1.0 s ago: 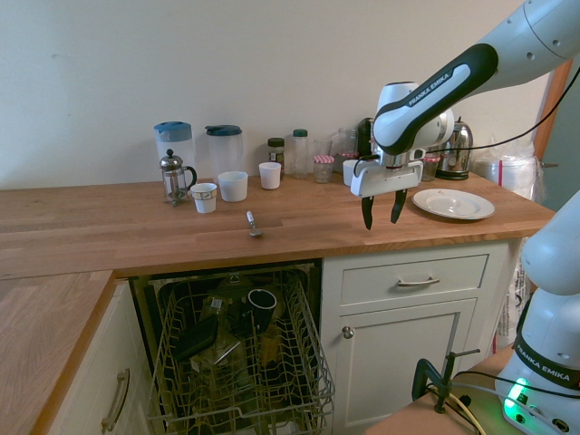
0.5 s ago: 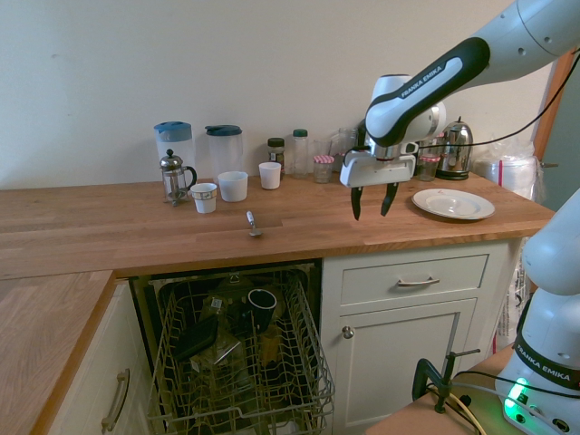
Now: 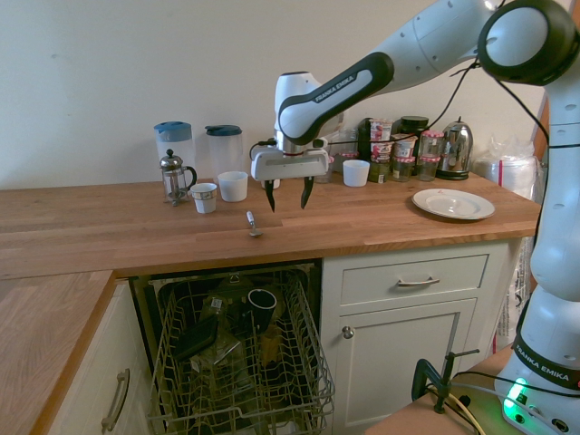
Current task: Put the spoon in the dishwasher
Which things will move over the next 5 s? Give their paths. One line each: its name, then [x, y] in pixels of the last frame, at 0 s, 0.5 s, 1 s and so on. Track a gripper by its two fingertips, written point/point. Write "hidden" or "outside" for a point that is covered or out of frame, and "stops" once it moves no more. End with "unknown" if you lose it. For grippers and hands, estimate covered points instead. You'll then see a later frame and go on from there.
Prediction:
spoon with white handle: [253, 224] [253, 224] [253, 224] [253, 224] [253, 224] [253, 224] [253, 224] [253, 224] [253, 228] [254, 232] [266, 266]
robot gripper: [273, 212]/[303, 208] [242, 214]/[271, 211] [239, 221]/[268, 218] [238, 225]/[267, 222] [238, 227]/[266, 225] [238, 229]/[266, 227] [241, 229]/[262, 228] [245, 229]/[259, 228] [248, 233]/[257, 233] [251, 237]/[255, 237] [264, 272]/[268, 271]

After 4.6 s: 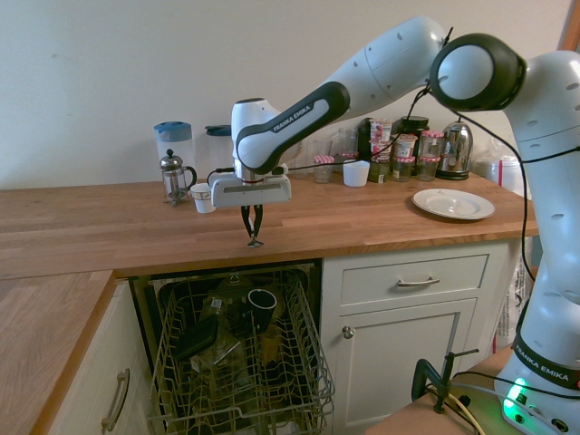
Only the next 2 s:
spoon with white handle: [254, 233] [269, 274] [279, 309] [281, 332] [283, 356]
robot gripper: [252, 238]/[255, 238] [267, 280]/[271, 280] [276, 315]/[282, 314] [278, 339]/[284, 338] [280, 363]/[286, 362]

